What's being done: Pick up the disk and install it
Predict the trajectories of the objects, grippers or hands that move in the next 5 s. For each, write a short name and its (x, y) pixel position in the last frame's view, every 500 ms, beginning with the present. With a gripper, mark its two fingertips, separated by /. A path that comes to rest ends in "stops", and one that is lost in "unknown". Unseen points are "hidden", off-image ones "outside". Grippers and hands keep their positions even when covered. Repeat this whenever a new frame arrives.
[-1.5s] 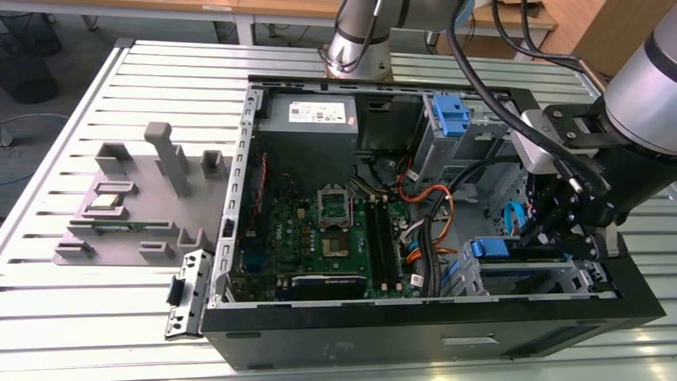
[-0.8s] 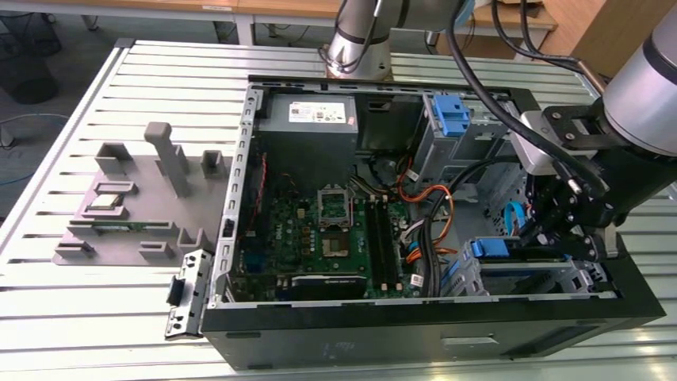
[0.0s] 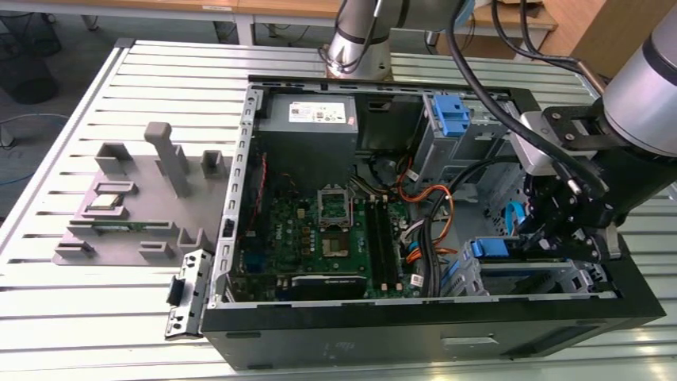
gripper: (530, 234)/(534, 245) (530, 231)/(537, 247) (534, 225)/(542, 241) (533, 223)/(541, 240) (530, 220)/(537, 236) (528, 222)/(534, 238) (527, 221)/(534, 237) (526, 222)/(533, 237) (529, 219)/(535, 235) (534, 213)/(541, 230) (536, 213)/(543, 229)

